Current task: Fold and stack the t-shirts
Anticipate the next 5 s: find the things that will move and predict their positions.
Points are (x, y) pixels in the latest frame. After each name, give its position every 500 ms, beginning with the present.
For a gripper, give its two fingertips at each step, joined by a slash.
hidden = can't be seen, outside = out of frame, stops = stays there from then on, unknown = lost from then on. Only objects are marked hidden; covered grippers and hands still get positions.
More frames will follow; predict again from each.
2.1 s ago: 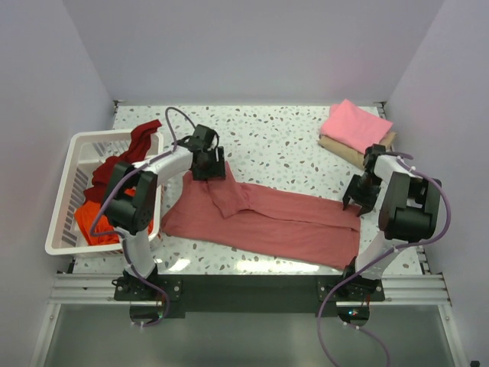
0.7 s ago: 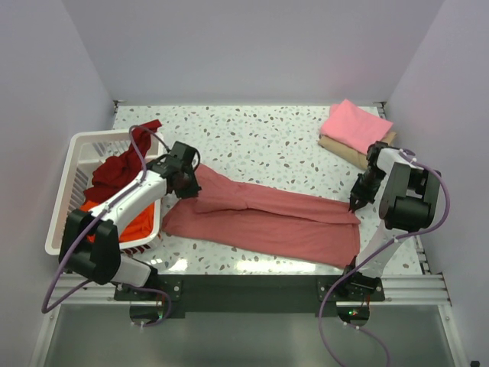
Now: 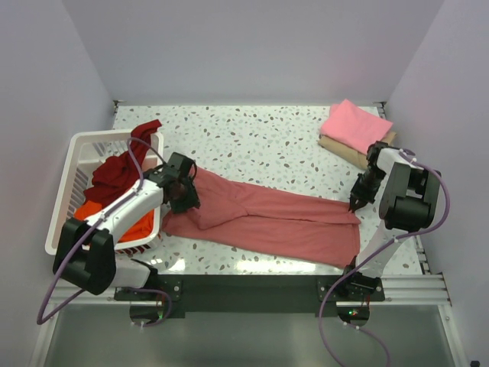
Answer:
salmon-red t-shirt: (261, 219) (261, 219) (262, 219) (262, 218) (262, 218) (268, 211) (275, 204) stops
robot's left gripper: (187, 211)/(198, 206) (193, 178)/(205, 174) (189, 175)/(199, 173) (193, 173)/(200, 171) (200, 170)/(200, 170) (213, 150)/(213, 150) (209, 154)/(209, 154) (202, 155)/(216, 150) (220, 162)/(241, 163) (218, 201)/(238, 205) (220, 202)/(239, 208)
robot's right gripper: (351, 211)/(351, 211) (350, 211)/(351, 211) (350, 211)/(351, 211) (350, 211)/(351, 211) (352, 210)/(352, 210) (363, 198)/(364, 199) (364, 197)/(365, 197) (361, 192)/(367, 197) (363, 179)/(379, 191) (356, 199)/(371, 209) (352, 207)/(365, 217)

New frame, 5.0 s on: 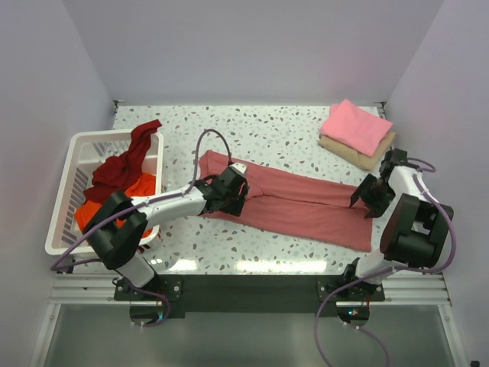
robot's left gripper: (220, 202)/(238, 208) (228, 195)/(236, 198) (238, 176)/(239, 176) (231, 153)/(245, 159) (235, 175)/(246, 178) (241, 177)/(246, 178) (241, 182)/(241, 182) (237, 198)/(237, 198) (227, 198)/(240, 197) (216, 189)/(222, 189) (214, 198)/(224, 197)
robot's right gripper: (351, 206)/(364, 216) (349, 199)/(361, 210) (346, 202)/(358, 212) (344, 201)/(356, 211) (344, 201)/(355, 211) stops

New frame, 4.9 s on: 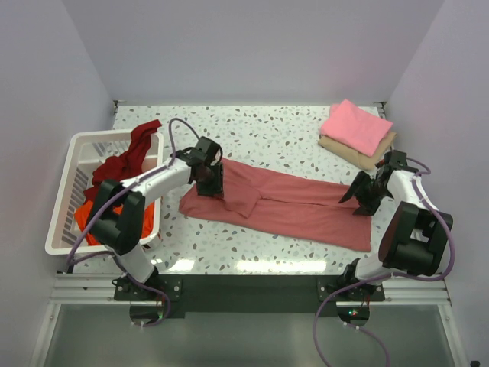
robot's left gripper: (214, 196)/(223, 195) (222, 194)/(223, 194) (230, 172)/(231, 172) (218, 166)/(231, 166) (215, 168)/(222, 168) (218, 171)/(222, 171) (221, 173)/(221, 173) (216, 177)/(216, 177) (201, 192)/(201, 192) (206, 179)/(221, 180) (238, 198)/(244, 200)
robot's right gripper: (340, 202)/(352, 212) (340, 202)/(353, 213) (340, 203)/(352, 213) (339, 203)/(352, 214) (339, 203)/(352, 214) (339, 204)/(352, 214) (339, 204)/(352, 214) (338, 204)/(351, 214) (326, 203)/(341, 211) (322, 204)/(336, 211) (320, 205)/(335, 212)

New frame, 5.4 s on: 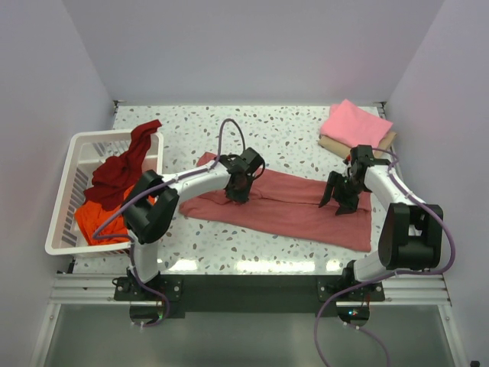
robot's left gripper: (238, 200)/(243, 202) (237, 200)/(241, 201) (235, 199)/(239, 200) (236, 199)/(236, 199) (237, 205)/(238, 205) (235, 222)/(239, 223) (212, 206)/(223, 205) (192, 204)/(202, 202) (191, 204)/(201, 203) (196, 201)/(196, 201) (193, 201)/(193, 201)

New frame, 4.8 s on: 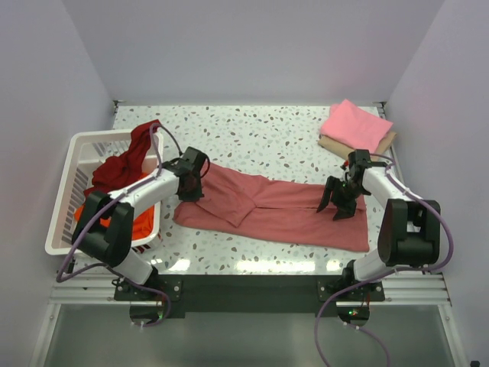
salmon-red t-shirt: (269, 209) (269, 209) (269, 209) (269, 209) (271, 207) (282, 197) (280, 193) (277, 192) (275, 191) (273, 191) (270, 189)
robot's left gripper: (195, 200)/(195, 200) (192, 208)/(192, 208) (191, 219)/(192, 219) (196, 206)/(212, 203) (207, 213)/(220, 210) (215, 181)/(227, 179) (223, 148)/(234, 146) (226, 133)/(239, 131) (228, 140)/(242, 138) (239, 165)/(250, 163) (238, 158)/(248, 155)
robot's right gripper: (318, 211)/(332, 219) (318, 212)/(332, 219) (317, 212)/(331, 219) (316, 196)/(332, 203) (317, 196)/(333, 203) (316, 208)/(332, 216) (298, 216)/(315, 222) (277, 213)/(295, 216) (291, 227)/(310, 228) (292, 236)/(312, 237) (280, 237)/(299, 240)

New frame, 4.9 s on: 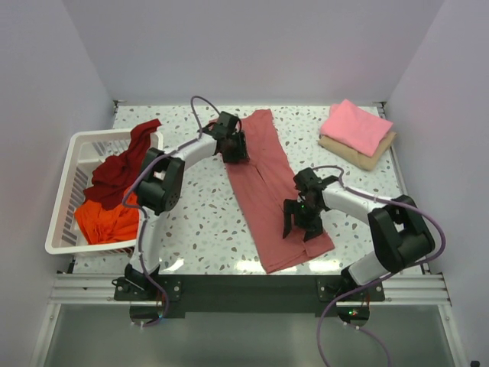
salmon-red t-shirt: (271, 190) (264, 182) (261, 179) (260, 177) (260, 177) (260, 177) (260, 177) (260, 177) (259, 177) stops
robot's left gripper: (238, 161)/(248, 158) (237, 146)/(246, 144) (228, 129)/(247, 125) (218, 205)/(239, 205) (209, 220)/(230, 216) (217, 235)/(238, 233) (226, 240)/(242, 238) (231, 246)/(242, 245) (239, 246)/(240, 246) (237, 246)/(237, 246) (240, 238)/(240, 238)
robot's right gripper: (284, 237)/(303, 240) (264, 230)/(283, 233) (262, 215)/(282, 217) (295, 236)/(315, 241) (296, 232)/(310, 236) (299, 236)/(306, 238) (299, 237)/(305, 239) (299, 237)/(304, 239) (300, 239)/(300, 239) (302, 241)/(302, 241) (297, 234)/(297, 234)

